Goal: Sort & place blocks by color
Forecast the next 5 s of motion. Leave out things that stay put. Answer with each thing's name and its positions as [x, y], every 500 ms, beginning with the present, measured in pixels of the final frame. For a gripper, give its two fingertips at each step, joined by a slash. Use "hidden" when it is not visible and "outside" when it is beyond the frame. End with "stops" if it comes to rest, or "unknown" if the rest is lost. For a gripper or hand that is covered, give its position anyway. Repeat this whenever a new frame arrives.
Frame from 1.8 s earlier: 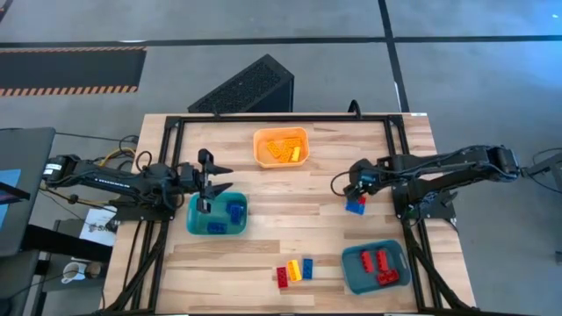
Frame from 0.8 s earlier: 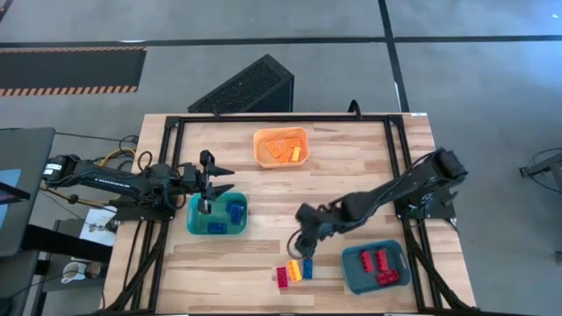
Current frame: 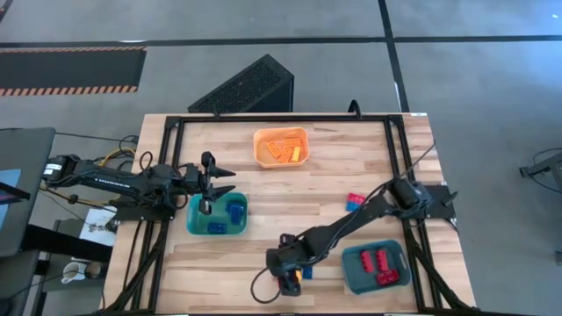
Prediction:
red block: [282, 276] hidden hidden hidden hidden hidden hidden hidden hidden hidden [303, 248]
robot's right gripper: [279, 283]/[279, 264] [273, 284]/[275, 267] [261, 276]/[264, 260] [282, 281]/[285, 261] [281, 282]/[285, 259] [280, 286]/[282, 260] [284, 289]/[284, 263] [280, 290]/[280, 265] [283, 289]/[284, 265] [279, 277]/[279, 268] [295, 255]/[298, 244]

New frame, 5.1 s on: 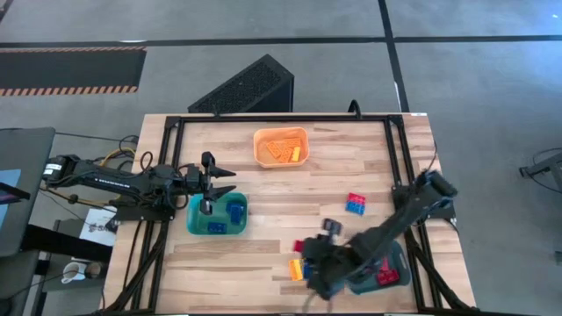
red block: [303, 248] [348, 258] [359, 265] [354, 266] stops
robot's right gripper: [304, 253]/[307, 243] [356, 267]/[361, 258] [371, 268]/[378, 259] [371, 269]/[378, 260] [360, 258]/[367, 246] [347, 233]/[356, 217] [344, 215]/[354, 195] [347, 177]/[364, 162] [358, 187]/[375, 178] [354, 192]/[371, 183] [343, 222]/[355, 210]

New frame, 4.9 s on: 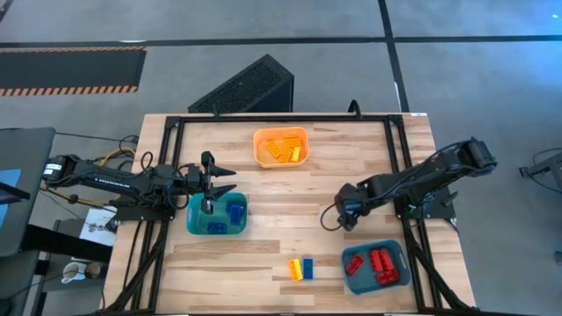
blue block: hidden hidden hidden hidden [299, 200] [264, 192] [249, 196] [240, 203] [231, 211] [229, 219] [226, 226]
robot's right gripper: [347, 219]/[359, 206] [333, 225]/[342, 212] [338, 218]/[346, 204] [340, 222]/[345, 212] [307, 209]/[310, 204] [264, 198]/[266, 191] [237, 212]/[238, 205] [230, 222]/[232, 212] [230, 220]/[232, 211] [230, 221]/[234, 210] [237, 224]/[241, 209]

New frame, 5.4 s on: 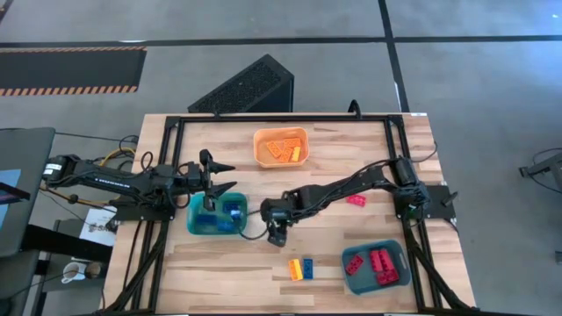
red block: [357, 200] [357, 200] hidden hidden hidden hidden hidden [353, 232] [371, 261] [368, 273] [367, 275]
robot's right gripper: [270, 233]/[275, 219] [296, 217]/[304, 202] [334, 201]/[345, 190] [354, 204]/[364, 192] [351, 201]/[360, 189] [355, 203]/[363, 193] [350, 206]/[353, 202] [352, 237]/[354, 232] [374, 275]/[377, 269] [375, 278]/[380, 269] [371, 279]/[379, 268]

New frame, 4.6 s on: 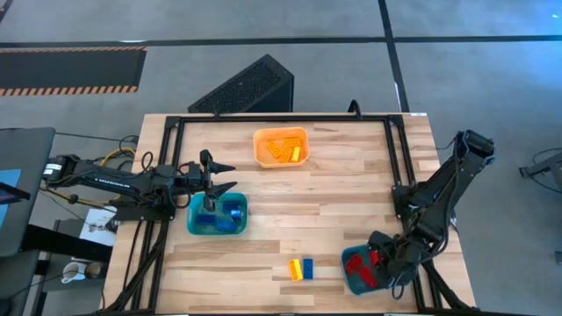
yellow block: [296, 269] [296, 269] [296, 269] [296, 269] [296, 269] [296, 269] hidden hidden [270, 289] [246, 271] [243, 268]
blue block: [307, 269] [307, 269] [307, 269] [307, 269] [307, 269] [307, 269] [310, 268] [316, 265] [322, 263] stops
robot's left gripper: [236, 169]/[237, 182] [236, 169]/[237, 182] [236, 169]/[237, 182] [236, 170]/[237, 183] [236, 170]/[237, 183] [236, 170]/[237, 183] [236, 170]/[237, 183] [236, 170]/[237, 183] [236, 170]/[237, 184] [237, 175]/[237, 189] [243, 219]/[238, 234]
robot's right gripper: [375, 278]/[381, 270] [369, 281]/[378, 269] [345, 269]/[351, 257] [319, 250]/[319, 237] [304, 246]/[308, 233] [295, 260]/[302, 245] [290, 273]/[301, 259] [292, 271]/[299, 261] [294, 263]/[294, 263] [293, 242]/[294, 241] [297, 230]/[298, 229]

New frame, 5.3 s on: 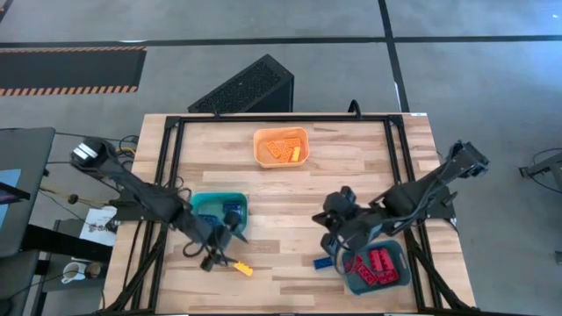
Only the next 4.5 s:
yellow block: [243, 268] [243, 268] [243, 266] [243, 265] [243, 266] [248, 250] [253, 234] [268, 167] [270, 158] [269, 156]
teal bin: [217, 214] [220, 223] [220, 231] [217, 226] [212, 221] stops
robot's left gripper: [247, 242]/[239, 259] [250, 255]/[240, 272] [248, 256]/[239, 273] [246, 253]/[236, 270] [246, 256]/[236, 272] [248, 263]/[238, 276] [255, 234]/[252, 240] [271, 159]/[270, 165] [277, 142]/[277, 157] [264, 146]/[260, 162]
robot's right gripper: [311, 219]/[312, 218] [315, 220]/[315, 219] [315, 219]/[315, 218] [315, 220]/[315, 219] [315, 220]/[315, 220] [315, 220]/[315, 220] [315, 221]/[315, 220] [314, 219]/[314, 219] [314, 222]/[315, 218] [316, 238]/[318, 222]

